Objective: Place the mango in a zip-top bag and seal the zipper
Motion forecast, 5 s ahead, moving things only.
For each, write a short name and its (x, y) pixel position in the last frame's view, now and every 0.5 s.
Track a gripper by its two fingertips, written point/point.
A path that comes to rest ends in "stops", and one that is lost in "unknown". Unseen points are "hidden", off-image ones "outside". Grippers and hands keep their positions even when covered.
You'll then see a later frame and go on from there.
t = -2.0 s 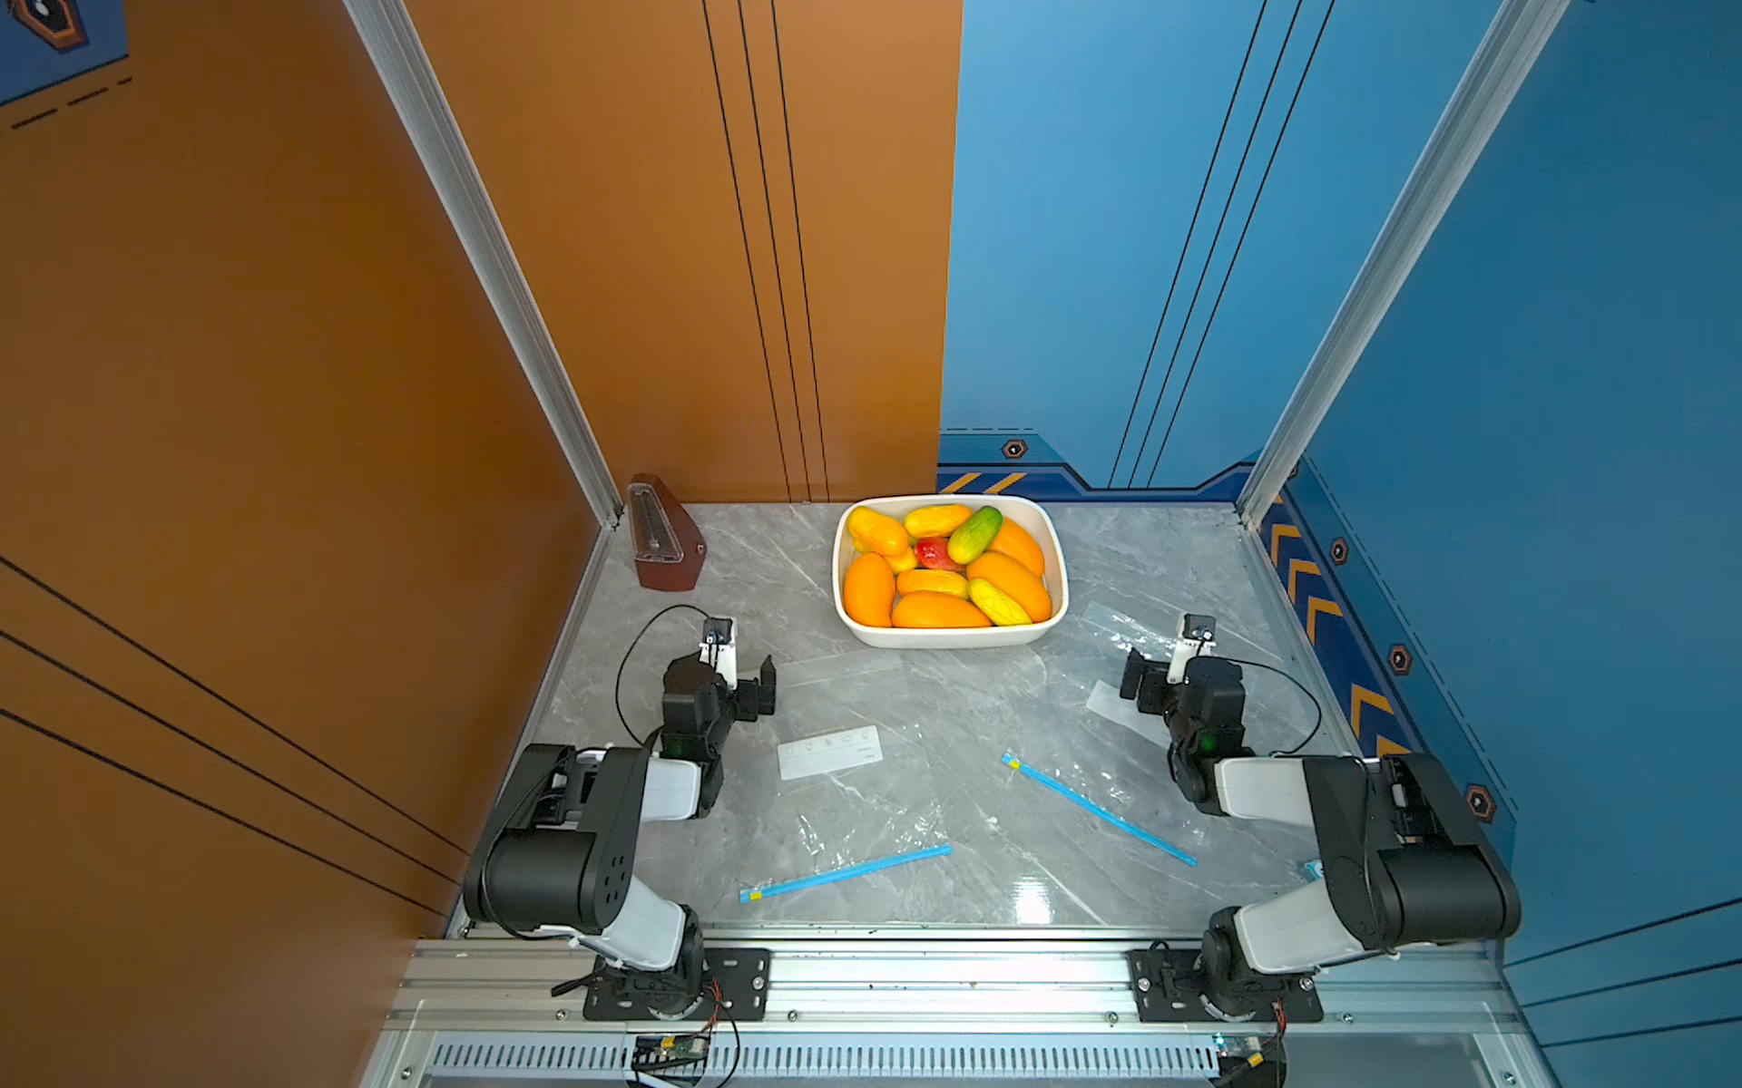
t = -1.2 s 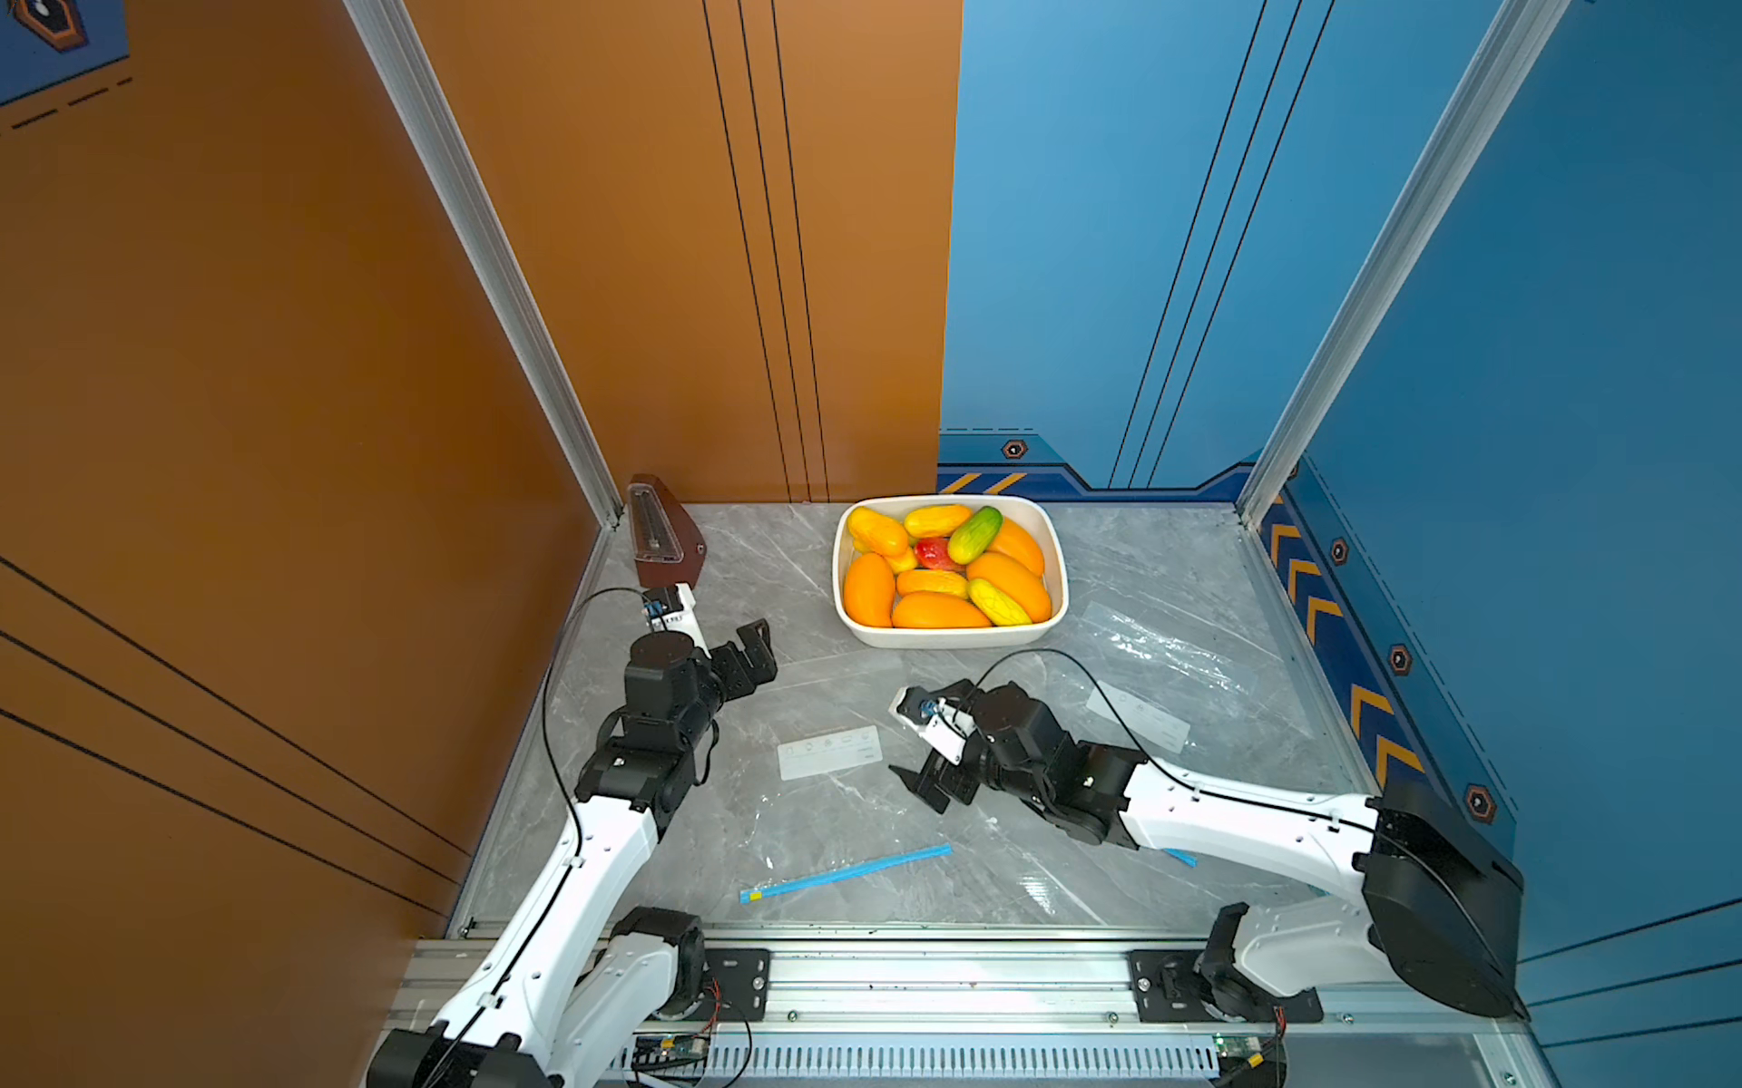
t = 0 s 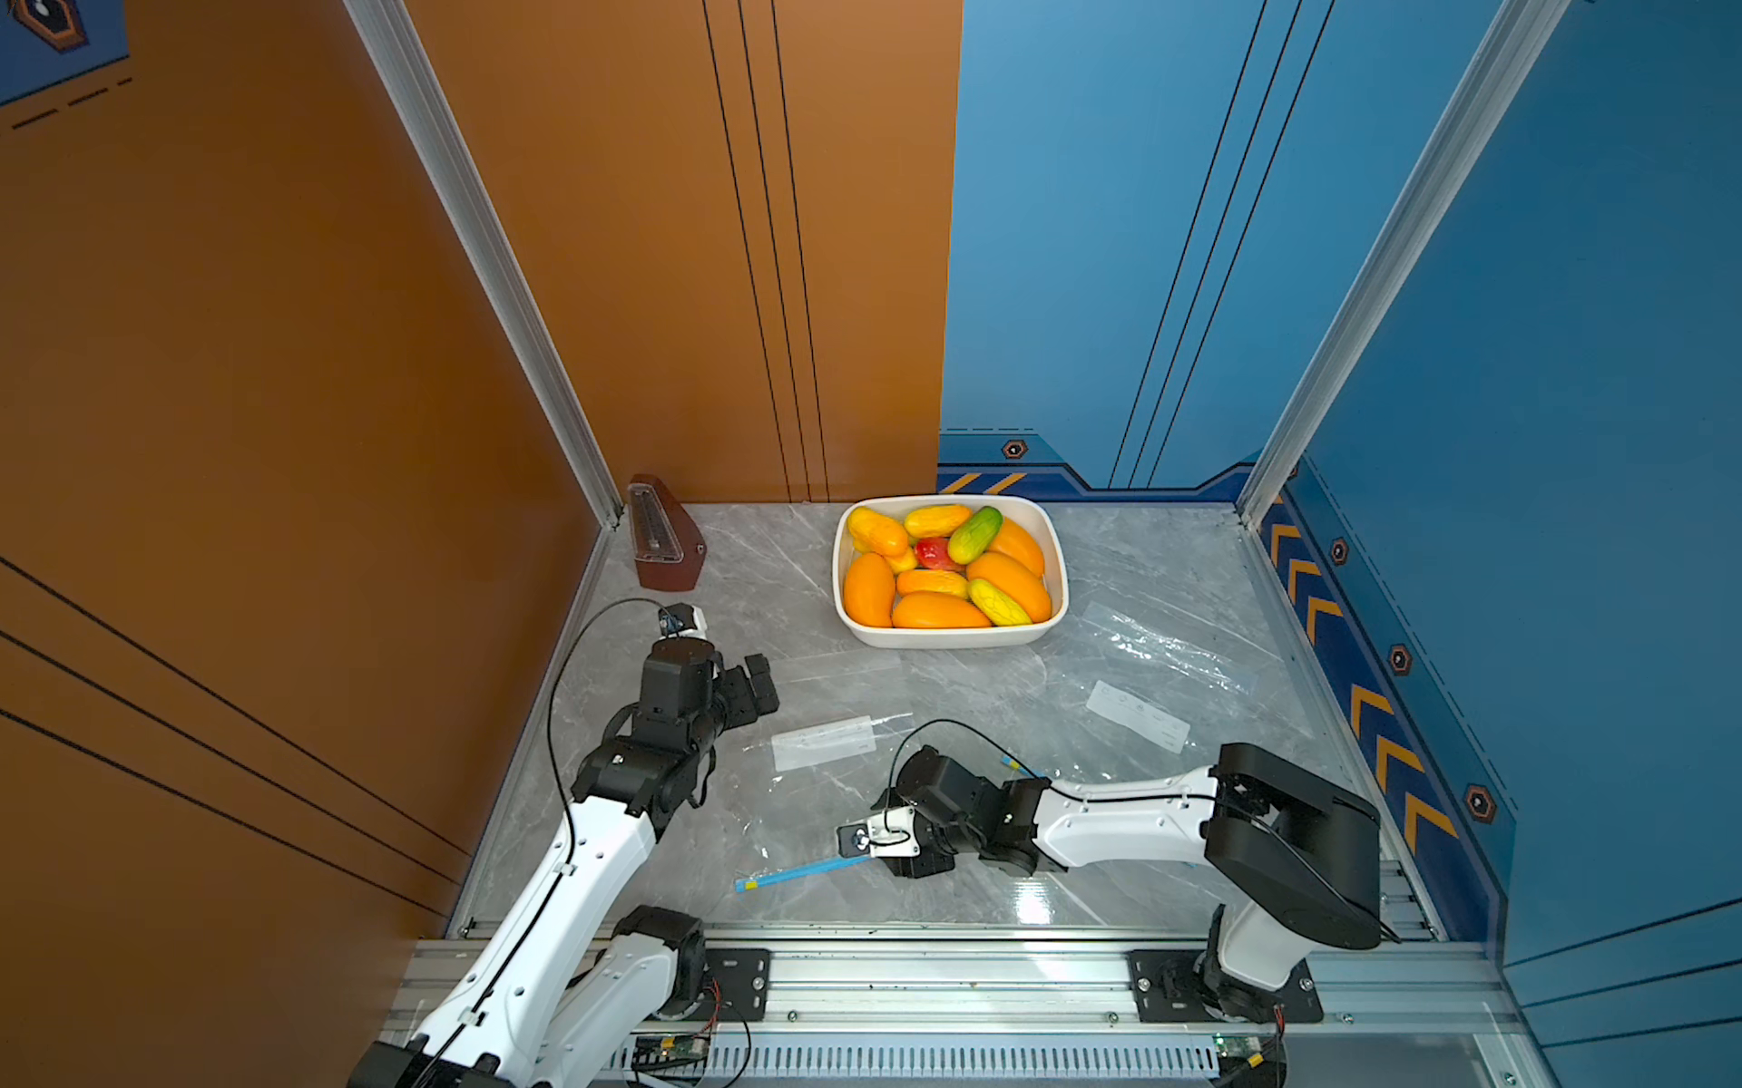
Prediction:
clear zip-top bag with blue zipper: (827, 764) (826, 747) (820, 734) (821, 747) (819, 756) (818, 753) (813, 738) (809, 725) (805, 714) (800, 707) (796, 701)
robot's left gripper: (697, 683)/(766, 664) (719, 689)/(787, 674) (719, 692)/(791, 679) (683, 720)/(757, 700) (676, 729)/(749, 707) stops
robot's right gripper: (881, 853)/(876, 810) (886, 824)/(884, 801) (886, 784)/(887, 756) (872, 824)/(868, 779) (849, 855)/(841, 807) (844, 843)/(839, 804) (839, 822)/(837, 789) (838, 806)/(837, 780) (843, 786)/(843, 761) (840, 773)/(841, 757) (840, 744)/(841, 743)

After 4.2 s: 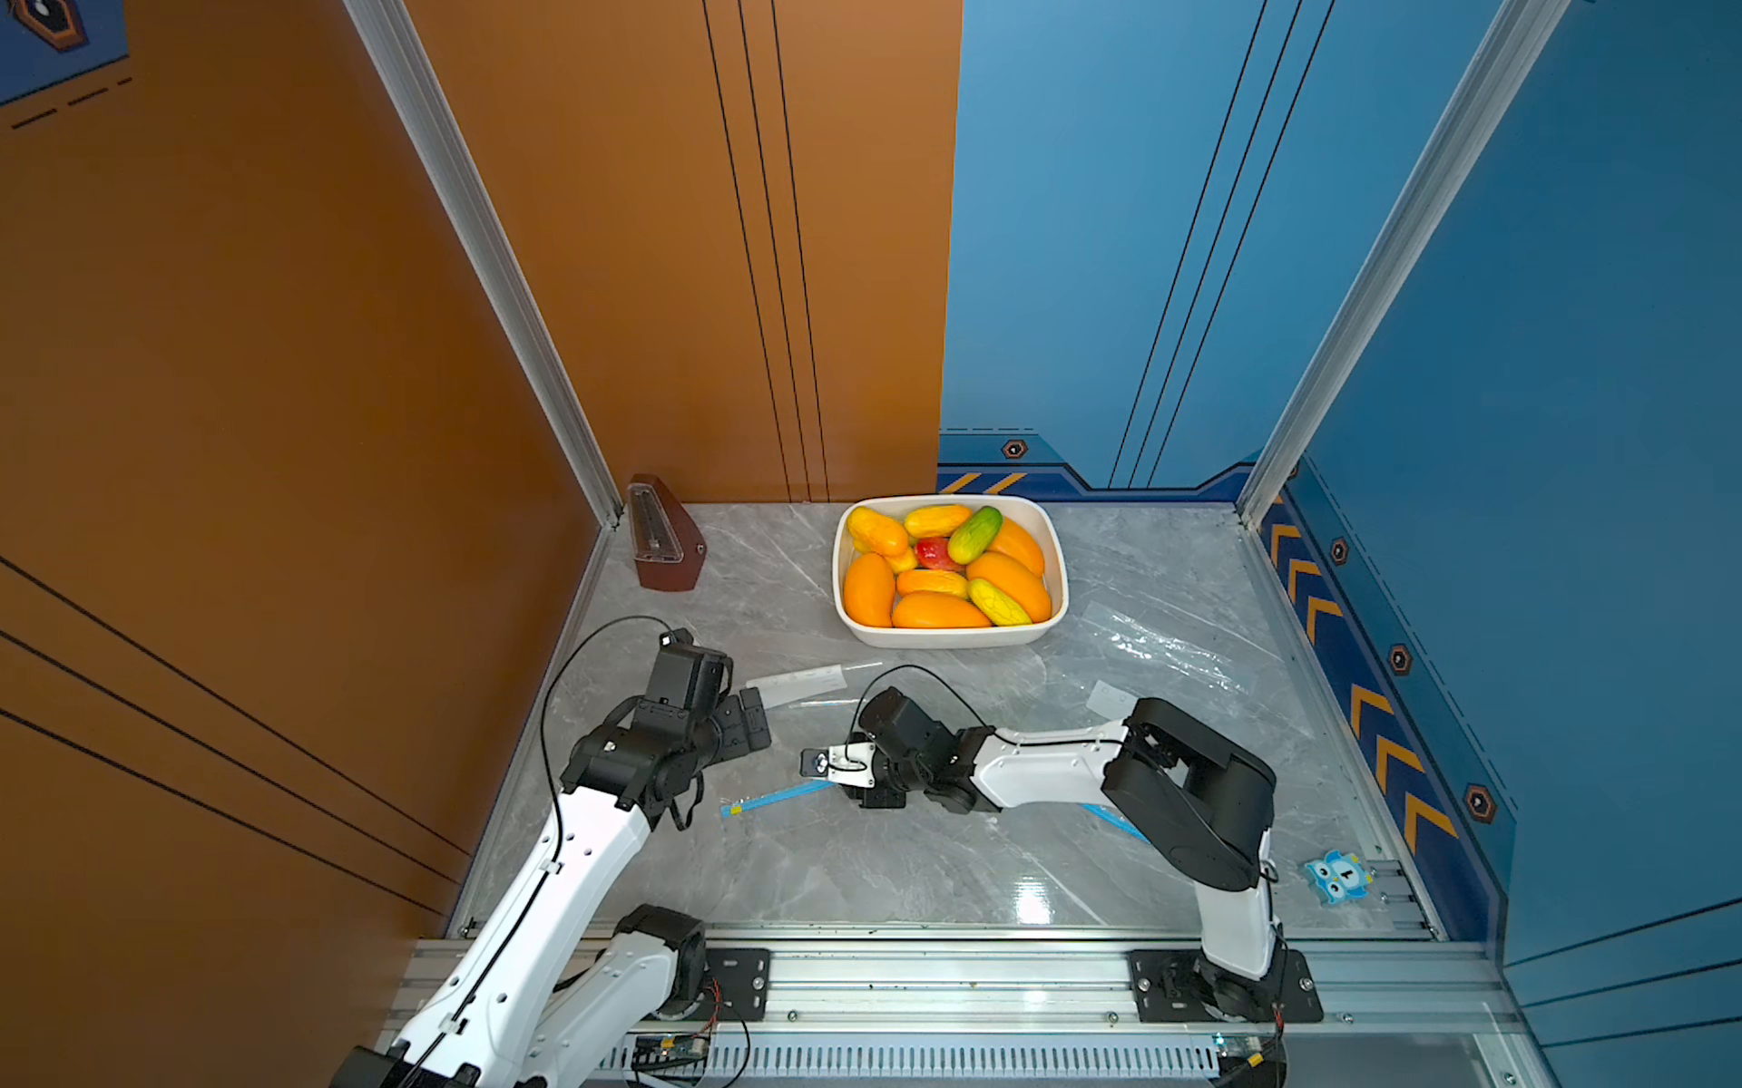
clear zip-top bag with blue zipper: (803, 710) (799, 704) (795, 699) (795, 700) (795, 699) (794, 693) (792, 682) (790, 671) (787, 665) stops
robot's left gripper: (682, 733)/(756, 713) (685, 744)/(758, 724) (677, 718)/(750, 696) (706, 736)/(755, 698) (715, 707)/(759, 673) (715, 706)/(760, 674) (719, 703)/(763, 673) (724, 698)/(767, 670) (729, 695)/(768, 670) (721, 690)/(762, 660) (707, 691)/(751, 662)
robot's right gripper: (840, 781)/(841, 754) (836, 758)/(837, 754) (852, 755)/(855, 718) (817, 780)/(817, 746) (818, 777)/(817, 741) (817, 763)/(817, 739) (814, 747)/(813, 724) (808, 728)/(805, 712) (809, 708)/(809, 707) (825, 695)/(824, 694) (834, 705)/(830, 669)

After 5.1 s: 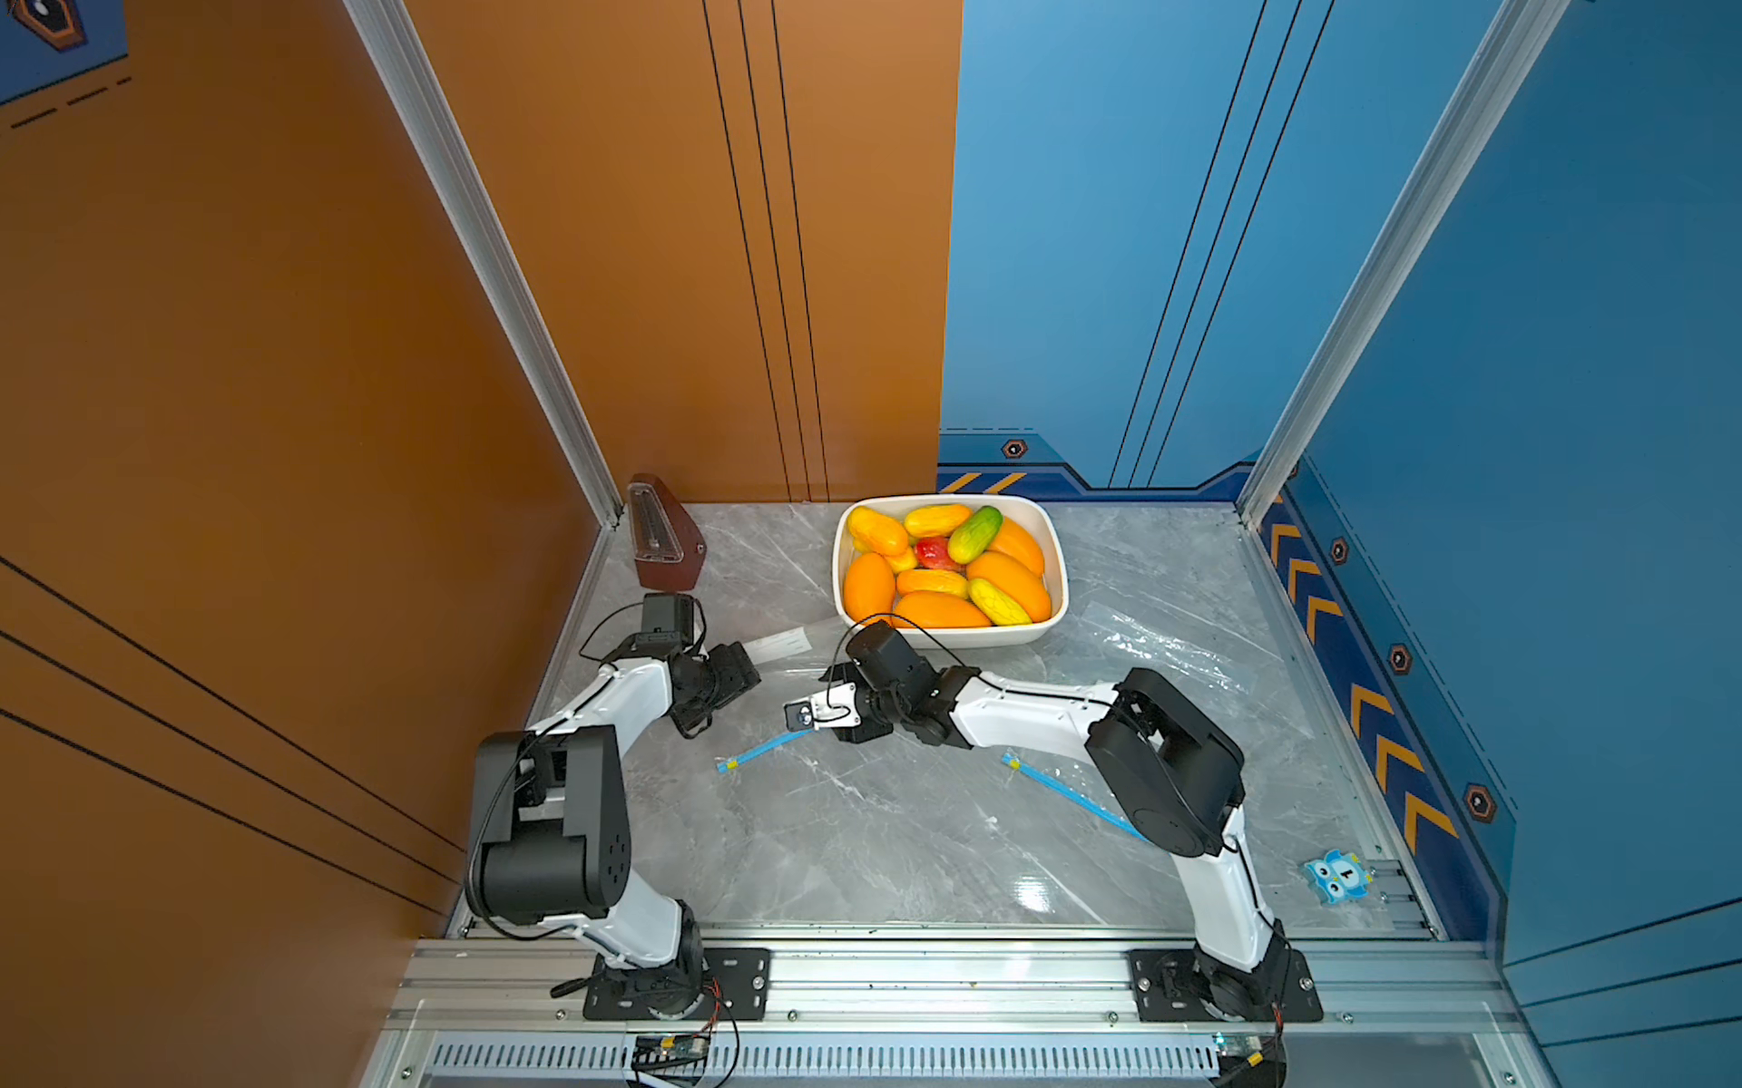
clear zip-top bag with blue zipper: (776, 666) (776, 669) (776, 661) (776, 658) (776, 656) (776, 658) (776, 658) (776, 658) (775, 651) (774, 639) (765, 609)
robot's left gripper: (714, 703)/(757, 674) (720, 697)/(763, 671) (726, 682)/(766, 659) (731, 674)/(770, 652) (733, 672)/(771, 651) (734, 672)/(772, 651) (735, 671)/(773, 650) (735, 671)/(773, 650) (735, 671)/(773, 651) (740, 674)/(777, 653) (692, 600)/(757, 586)
robot's right gripper: (829, 716)/(824, 679) (826, 722)/(819, 688) (826, 708)/(821, 674) (827, 709)/(821, 675) (819, 695)/(814, 663) (827, 713)/(823, 679) (822, 711)/(817, 678) (826, 711)/(821, 679) (819, 693)/(815, 665) (821, 684)/(820, 683) (819, 602)/(819, 601)

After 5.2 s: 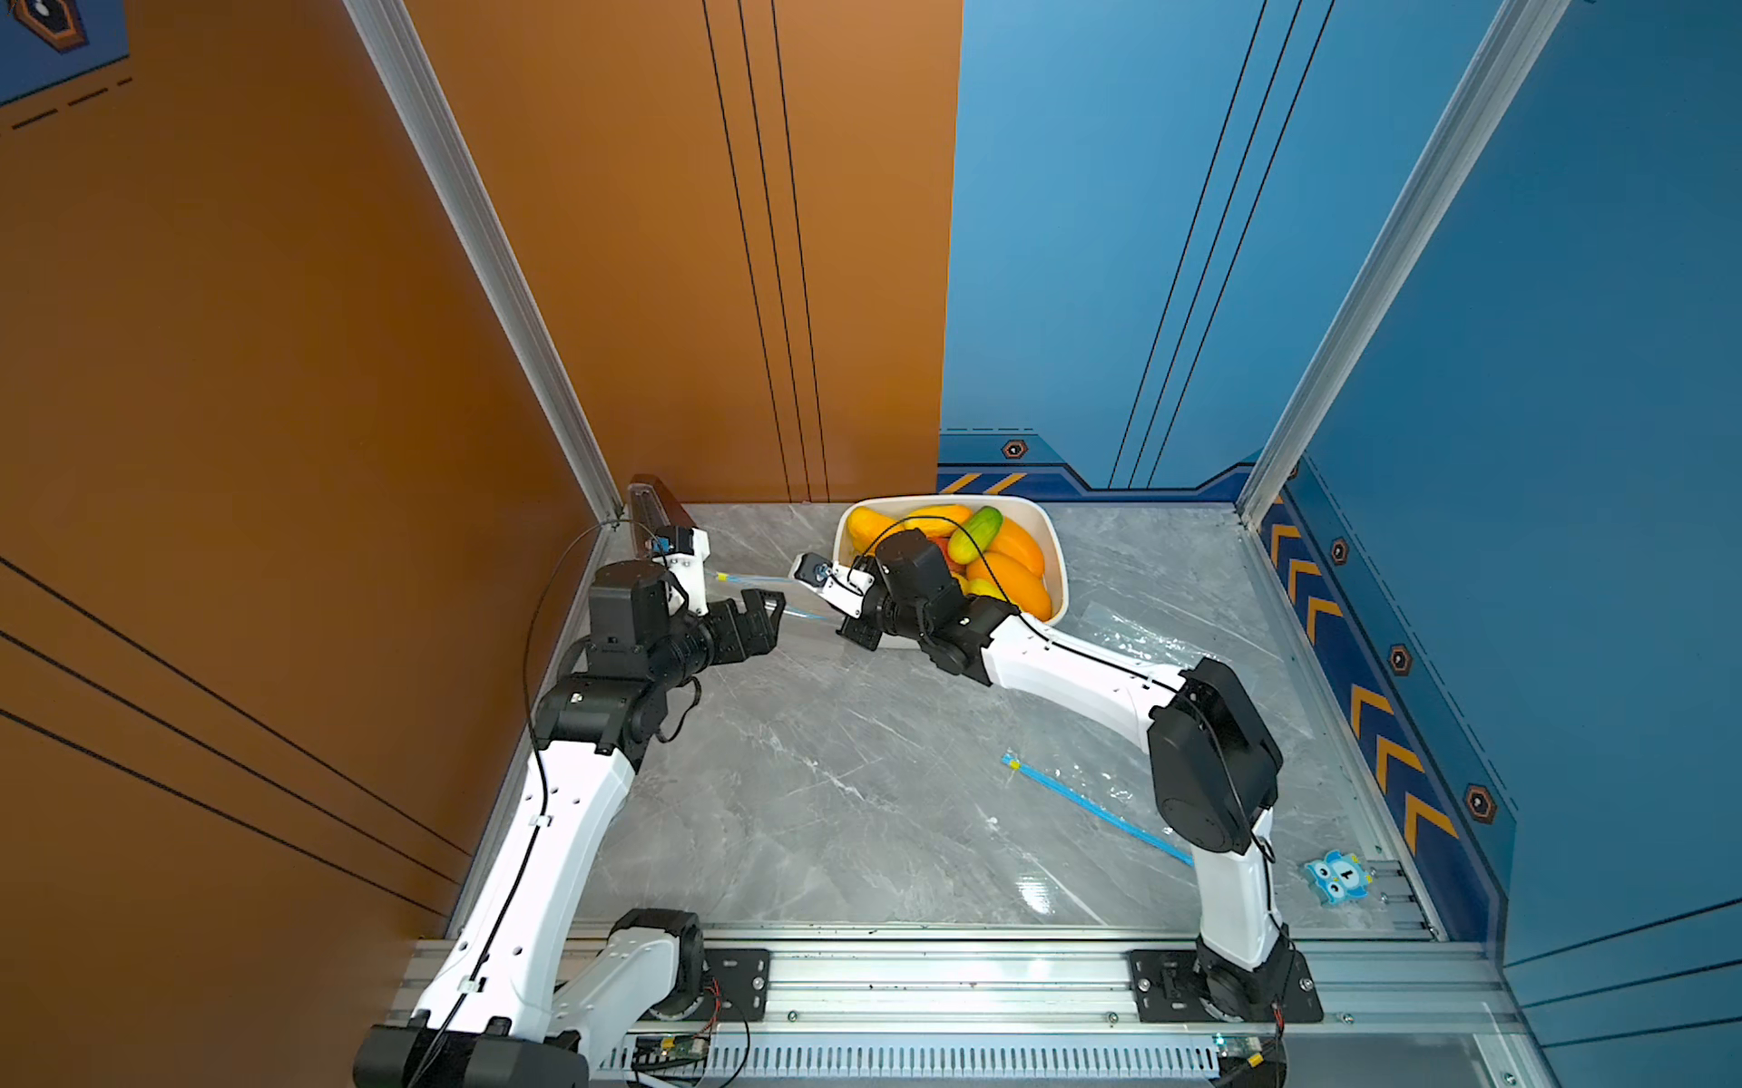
clear zip-top bag with blue zipper: (759, 593) (746, 558) (751, 566) (765, 570) (774, 572) (781, 574) (789, 615) (765, 620) (772, 621) (779, 622) (787, 623)
robot's left gripper: (721, 608)/(783, 599) (765, 623)/(812, 592) (779, 599)/(807, 578) (781, 590)/(782, 589) (765, 567)/(766, 567) (763, 601)/(764, 600) (764, 616)/(765, 616) (769, 606)/(771, 605) (785, 607)/(786, 607) (794, 604)/(795, 604) (799, 602)/(800, 602)
robot's right gripper: (820, 590)/(820, 589) (813, 558)/(814, 557) (811, 587)/(812, 586) (823, 574)/(824, 573) (843, 555)/(844, 554) (895, 569)/(897, 569) (878, 577)/(921, 575) (965, 566)/(1018, 551) (977, 602)/(1015, 581) (977, 599)/(997, 587) (953, 542)/(976, 536)

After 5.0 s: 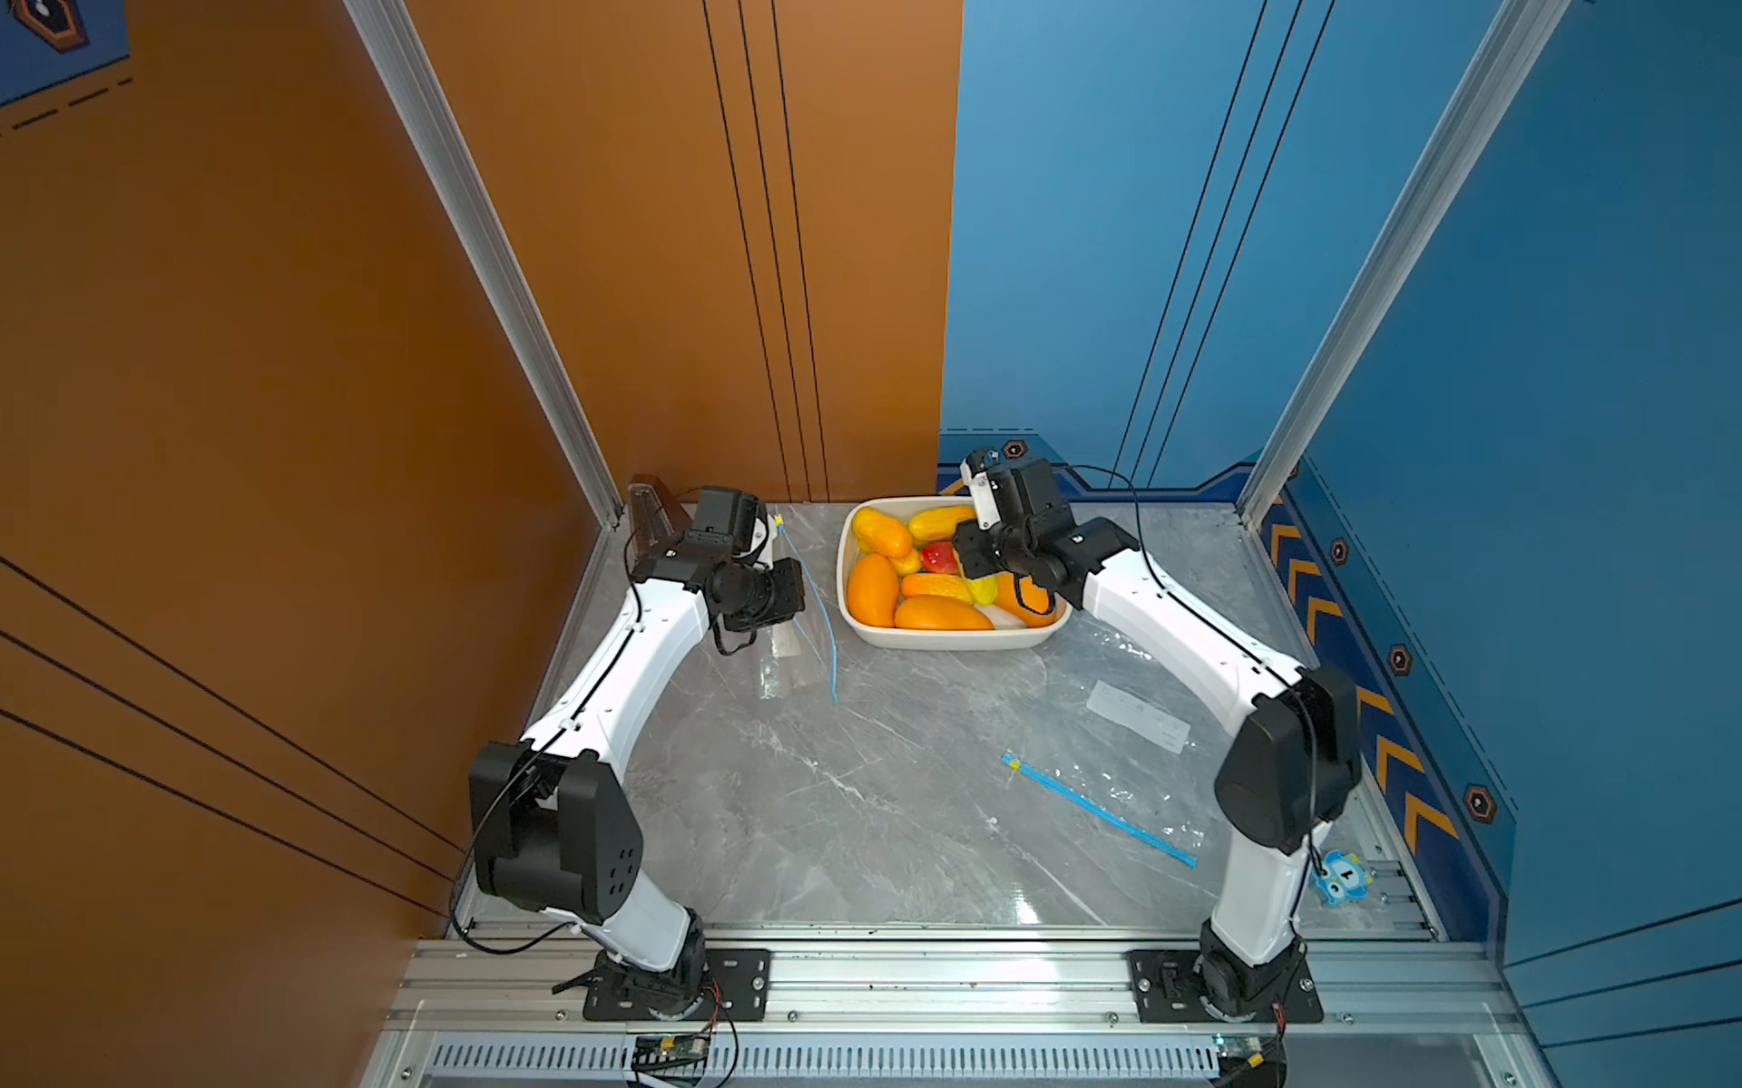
small yellow mango: (983, 577) (864, 582) (823, 566) (827, 543) (807, 571) (775, 631) (759, 660) stops
robot's left gripper: (799, 602)/(800, 602) (802, 594)/(802, 594) (806, 572)/(807, 572) (815, 587)/(816, 587) (799, 560)/(800, 560) (786, 544)/(787, 544) (782, 570)/(783, 569) stops
robot's right gripper: (953, 542)/(976, 536) (809, 572)/(826, 562) (827, 545)/(843, 535) (833, 516)/(848, 507) (809, 558)/(825, 546) (844, 560)/(889, 535) (980, 549)/(1037, 535) (991, 582)/(1042, 555) (985, 599)/(1027, 578) (986, 599)/(1028, 577) (989, 573)/(1035, 554)

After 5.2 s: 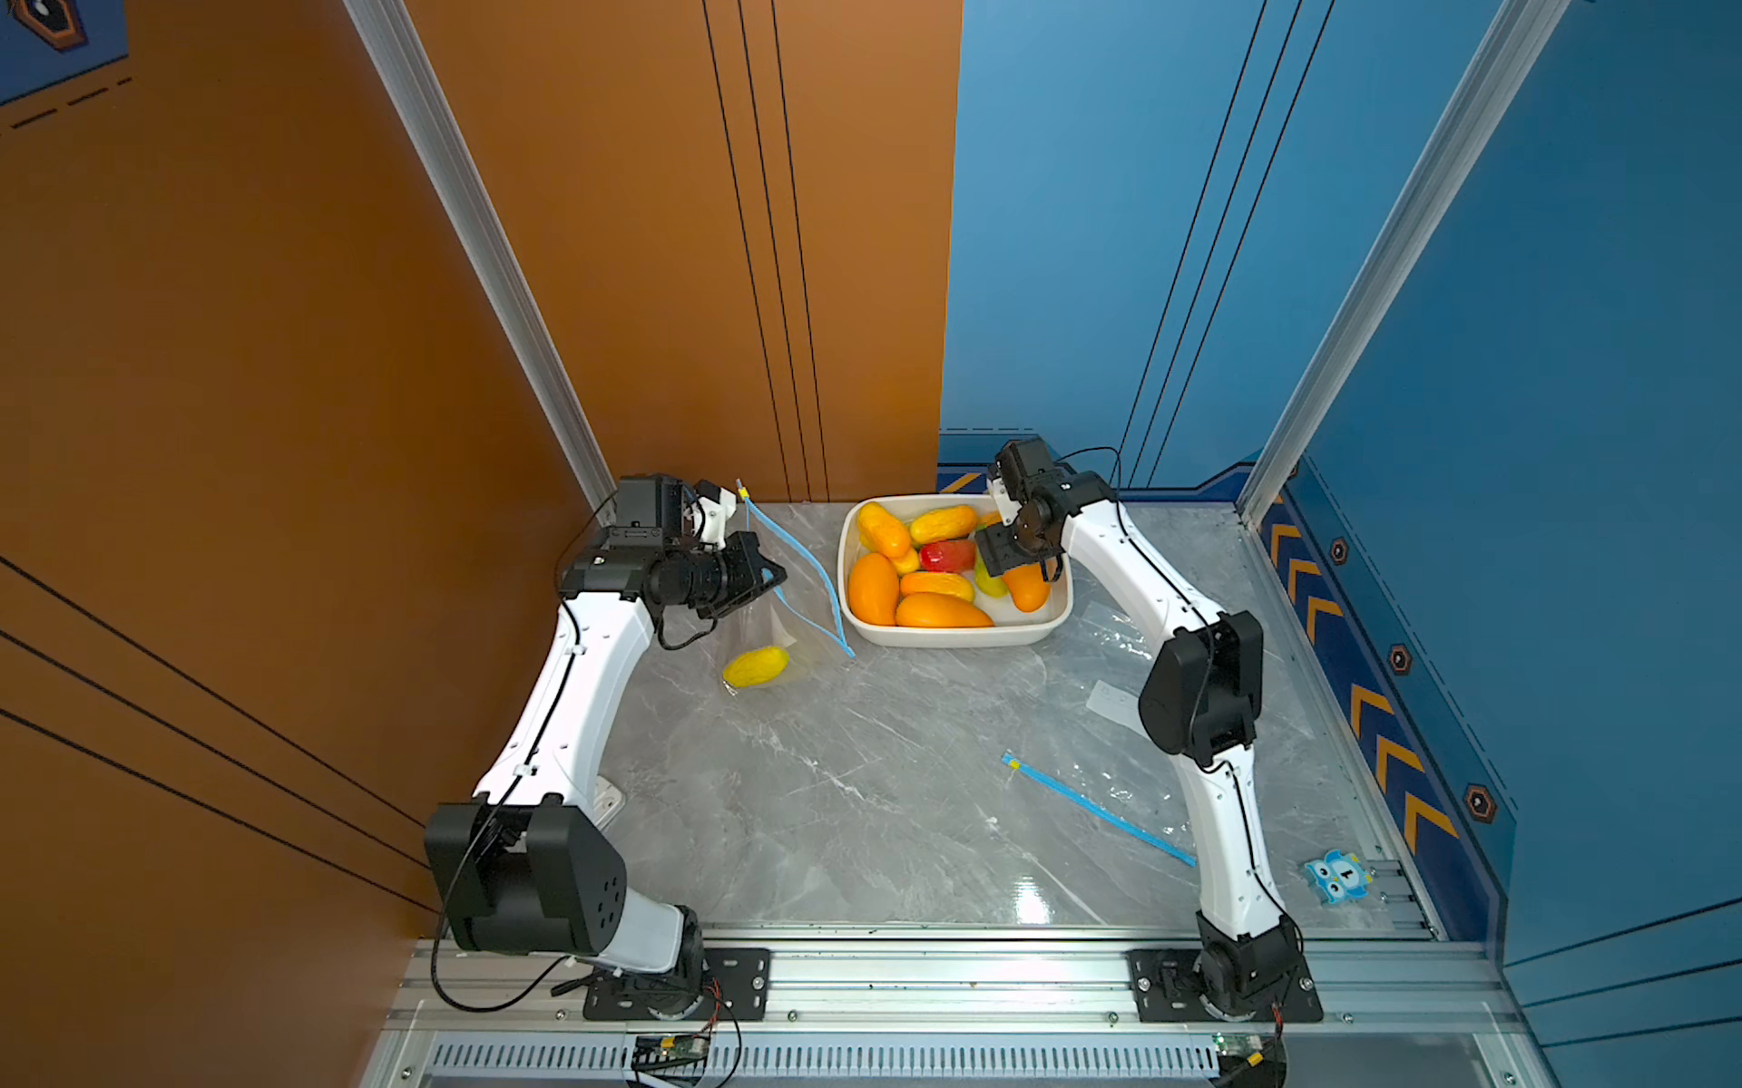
clear zip-top bag with blue zipper: (776, 601) (795, 597) (831, 578) (832, 565) (812, 561) (787, 568) (804, 565) (826, 564) (831, 577) (833, 595) (827, 607)
small yellow mango: (757, 664) (777, 663) (824, 652) (826, 641) (788, 632) (745, 625) (761, 624) (797, 630) (795, 636) stops
large orange mango: (1018, 571) (980, 531) (864, 503) (839, 515) (840, 541) (832, 576) (820, 599) (827, 616) (827, 635) (825, 652) (822, 658)
robot's left gripper: (785, 574)/(786, 574) (805, 572)/(806, 571) (828, 538)/(829, 538) (819, 529)/(819, 529) (806, 524)/(807, 523) (803, 524)/(803, 524) (801, 524)/(802, 523) (806, 521)/(806, 520) (820, 535)/(820, 535) (811, 558)/(812, 558) (811, 577)/(811, 577)
robot's right gripper: (990, 560)/(1037, 544) (982, 490)/(1032, 489) (837, 493)/(869, 469) (817, 526)/(842, 483) (822, 545)/(843, 494) (819, 581)/(848, 524) (844, 558)/(882, 526) (869, 523)/(892, 515) (865, 540)/(907, 523) (882, 580)/(887, 577) (937, 544)/(984, 534)

